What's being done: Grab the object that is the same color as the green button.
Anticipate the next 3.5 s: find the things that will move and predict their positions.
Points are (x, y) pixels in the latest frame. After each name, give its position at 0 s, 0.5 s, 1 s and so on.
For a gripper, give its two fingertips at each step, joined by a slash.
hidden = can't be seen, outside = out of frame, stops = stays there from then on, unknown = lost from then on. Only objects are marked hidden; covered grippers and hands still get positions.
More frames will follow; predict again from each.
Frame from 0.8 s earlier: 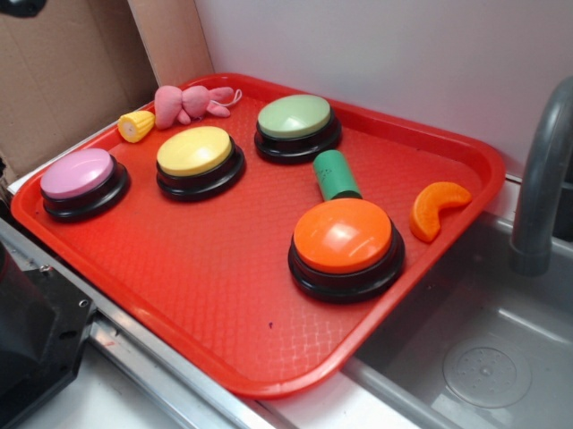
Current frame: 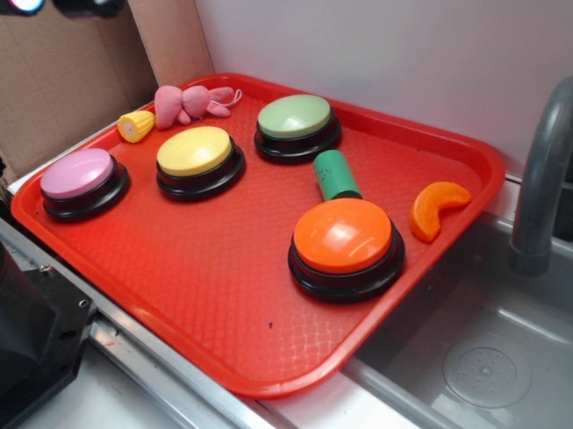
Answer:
green cylinder: (337, 177) (337, 177) (337, 177) (337, 177) (338, 179) (323, 161) (238, 103) (169, 56)
robot's right gripper: outside (159, 48)/(245, 27) (271, 129)/(353, 107) (300, 192)/(374, 176) (310, 188)/(371, 176) (309, 171)/(360, 170) (239, 83)/(285, 94) (138, 56)/(178, 65)

